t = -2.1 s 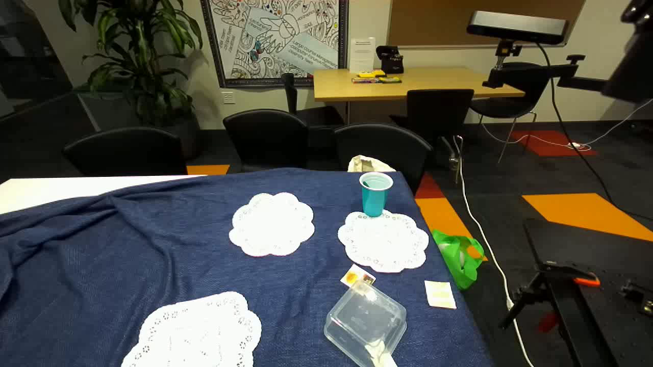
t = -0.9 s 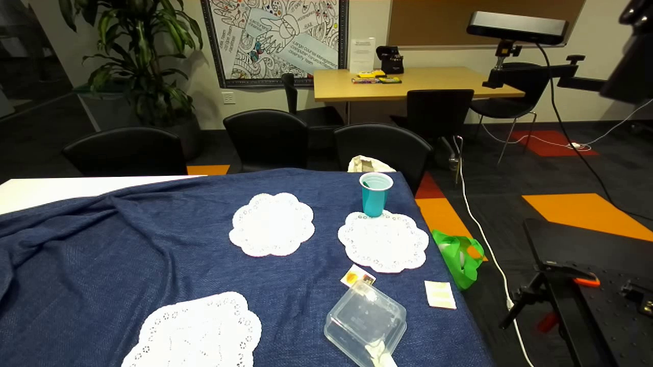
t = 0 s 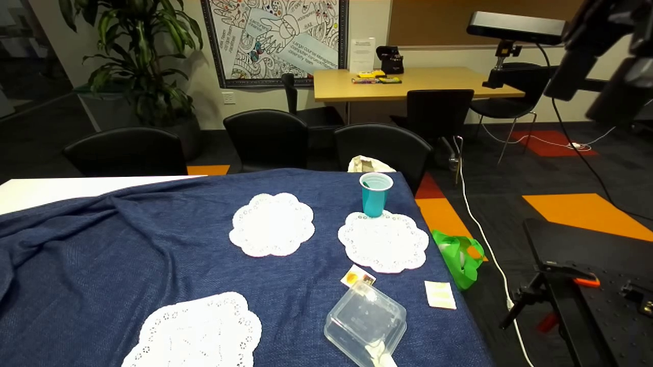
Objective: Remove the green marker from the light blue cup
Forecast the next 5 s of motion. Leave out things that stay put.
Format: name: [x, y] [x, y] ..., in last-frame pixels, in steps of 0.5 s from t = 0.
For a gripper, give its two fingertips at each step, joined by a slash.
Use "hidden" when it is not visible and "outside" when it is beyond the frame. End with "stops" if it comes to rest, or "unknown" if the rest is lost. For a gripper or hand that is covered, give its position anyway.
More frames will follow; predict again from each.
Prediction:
gripper: [551, 97]/[596, 119] [524, 110]/[536, 135] [520, 121]/[519, 141] [519, 120]/[517, 139] [514, 81]/[506, 95] [479, 57]/[472, 78] [437, 62]/[430, 87] [417, 93]/[410, 117] [415, 99]/[408, 123] [403, 102]/[395, 126] [383, 119]/[378, 143]

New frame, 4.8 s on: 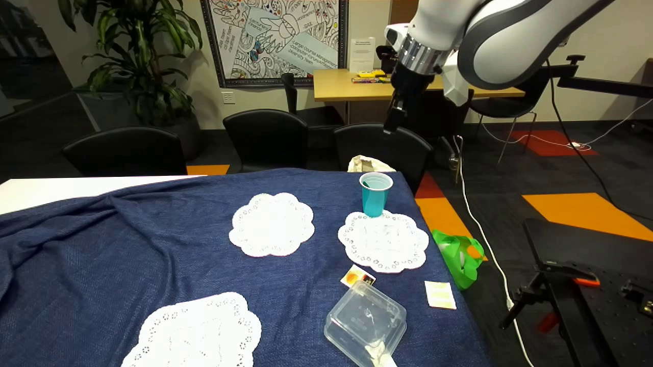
gripper: [390, 112]/[383, 135] [375, 131]/[372, 154] [367, 155]/[365, 177] [367, 158]/[366, 180] [373, 160]/[372, 181] [377, 167]/[377, 183] [374, 169]/[374, 181] [367, 173]/[367, 181] [364, 176]/[365, 185] [371, 186]/[371, 194] [370, 183]/[371, 192]

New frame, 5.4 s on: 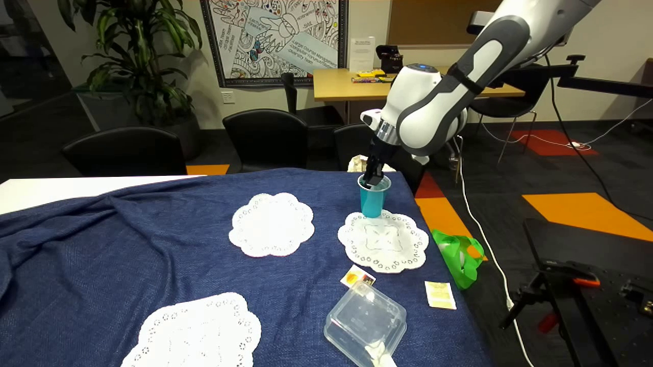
green marker: [370, 199] [367, 199] [366, 199] [377, 201] [383, 190] [386, 175] [383, 160] [380, 145] [370, 133] [350, 127] [330, 122]
light blue cup: [373, 196] [367, 196] [366, 196] [379, 198] [387, 199] [393, 199] stops
gripper: [366, 179]/[366, 188] [357, 185]/[358, 189] [357, 187]/[357, 190] [368, 188]/[368, 192] [375, 178]/[375, 182] [377, 163]/[377, 166] [379, 148]/[378, 152] [375, 133]/[375, 137] [365, 120]/[364, 124] [347, 109]/[347, 113] [323, 104]/[323, 109]

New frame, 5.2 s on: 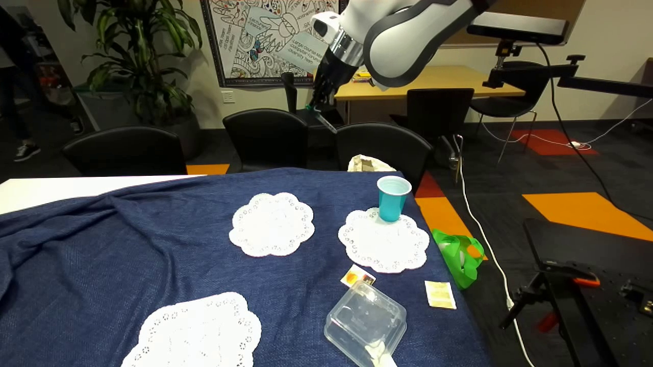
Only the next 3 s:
green marker: [321, 119] [304, 139] [306, 168] [298, 196] [291, 225] stops
gripper: [312, 107]/[313, 112] [293, 128]/[295, 132] [297, 144]/[302, 151] [306, 139]/[318, 154] [304, 132]/[318, 150] stops

